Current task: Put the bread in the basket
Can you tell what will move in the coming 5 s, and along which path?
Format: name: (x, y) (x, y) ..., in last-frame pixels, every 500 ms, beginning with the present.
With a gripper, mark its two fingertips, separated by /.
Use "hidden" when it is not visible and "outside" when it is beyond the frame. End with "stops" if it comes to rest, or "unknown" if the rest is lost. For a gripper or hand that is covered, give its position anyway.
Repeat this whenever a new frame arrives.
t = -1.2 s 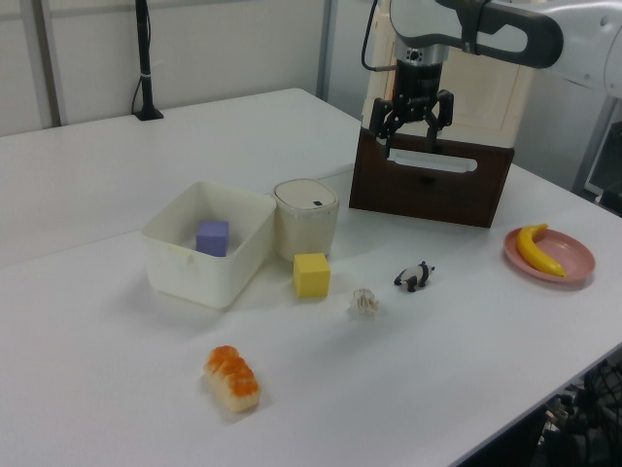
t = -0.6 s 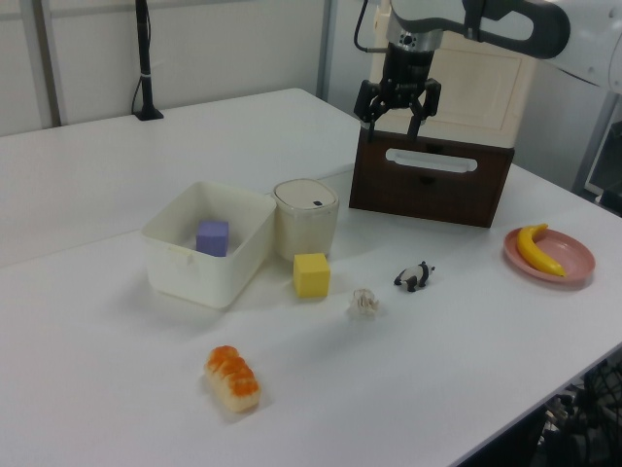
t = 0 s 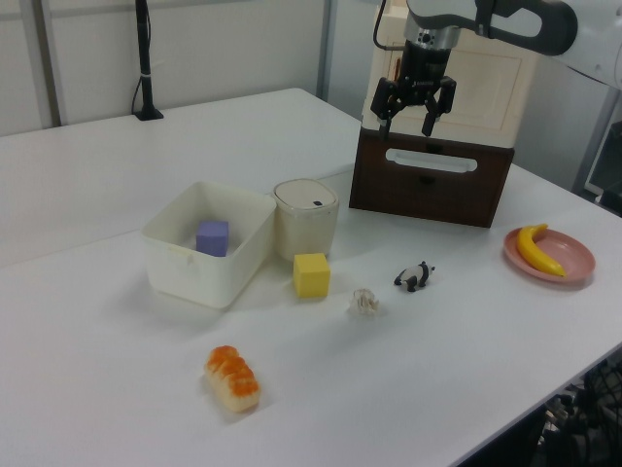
orange-topped bread roll: (232, 378) (232, 378) (232, 378) (232, 378) (232, 378) (232, 378) (232, 378) (234, 378) (238, 366) (262, 297) (273, 224)
gripper: (425, 135)/(384, 138) (418, 139)/(378, 143) (417, 140)/(379, 145) (413, 149)/(376, 156) (359, 185)/(324, 197) (287, 272)/(247, 292) (255, 343)/(214, 369) (250, 358)/(216, 382) (237, 373)/(229, 379) (273, 290)/(270, 292) (281, 212)/(274, 214)

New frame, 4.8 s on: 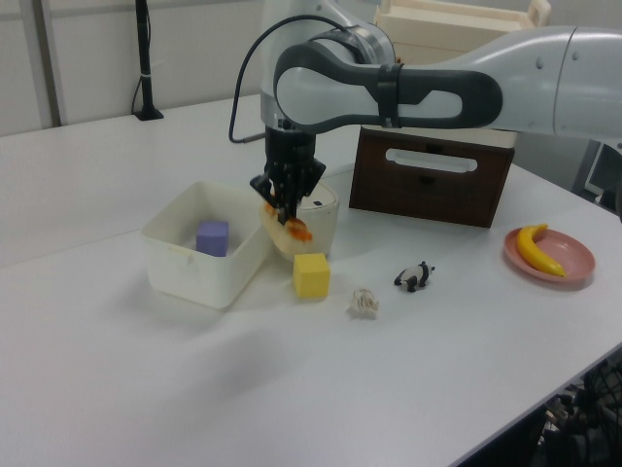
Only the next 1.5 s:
orange-topped bread roll: (286, 230) (246, 225) (207, 261) (203, 267)
gripper: (290, 222)/(285, 224) (263, 213)/(247, 214) (286, 187)/(240, 186) (390, 157)/(348, 164)

